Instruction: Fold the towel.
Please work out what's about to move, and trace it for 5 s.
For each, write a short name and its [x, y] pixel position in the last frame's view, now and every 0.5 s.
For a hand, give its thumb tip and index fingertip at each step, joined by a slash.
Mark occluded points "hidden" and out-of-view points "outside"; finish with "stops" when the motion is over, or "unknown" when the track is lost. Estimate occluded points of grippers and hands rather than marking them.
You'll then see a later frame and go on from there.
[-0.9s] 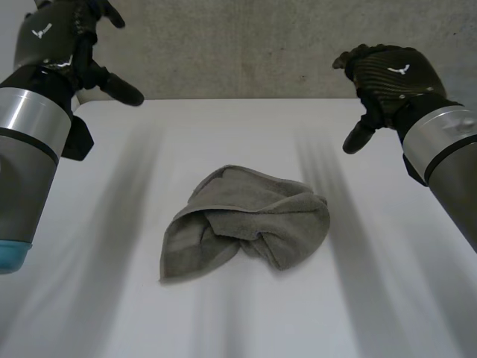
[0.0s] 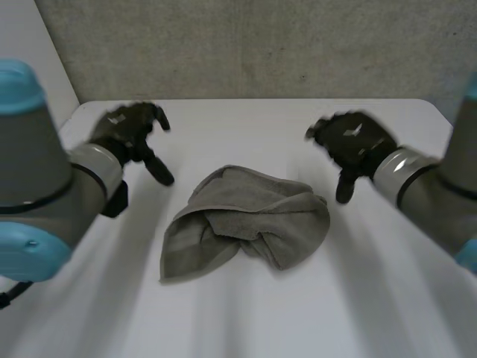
gray towel: [246, 221] [243, 157] [239, 93] [256, 175] [251, 203] [239, 204] [237, 204] [256, 201] [251, 214] stops
left robot hand: [171, 182]/[167, 129] [160, 150]/[157, 114] [149, 118]/[148, 99] [153, 196]/[151, 181] [141, 232]/[141, 216] [122, 239]/[123, 222] [116, 236]/[118, 220] [109, 233]/[110, 217] [114, 240]/[116, 222] stops
right robot hand: [342, 200]/[307, 136] [325, 182]/[294, 133] [308, 165]/[280, 129] [328, 236]/[293, 186] [310, 195]/[266, 152] [283, 193]/[251, 166] [271, 191]/[250, 174] [367, 211]/[347, 187] [370, 251]/[334, 204] [363, 261]/[318, 209] [349, 246]/[323, 219]

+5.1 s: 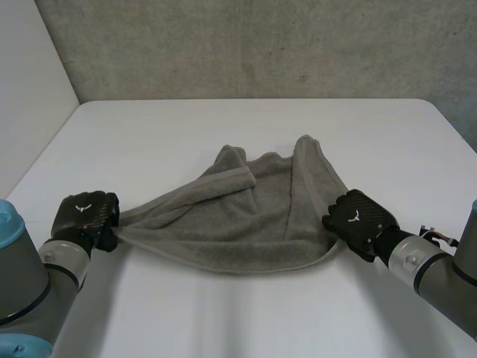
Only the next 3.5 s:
gray towel: [250, 215] [249, 199] [245, 173] [241, 172] [235, 26] [233, 171] [265, 195] [253, 194]
left robot hand: [116, 242]/[117, 225] [106, 213]/[108, 196] [94, 145]/[96, 126] [97, 85]/[98, 68] outside [121, 219]/[128, 166] [91, 172]/[99, 149] [142, 163]/[146, 145]
right robot hand: [346, 242]/[325, 222] [366, 203]/[340, 173] [391, 121]/[370, 89] [391, 77]/[374, 49] [401, 18]/[391, 0] [352, 196]/[326, 169] [414, 176]/[391, 151] [370, 179]/[354, 157]

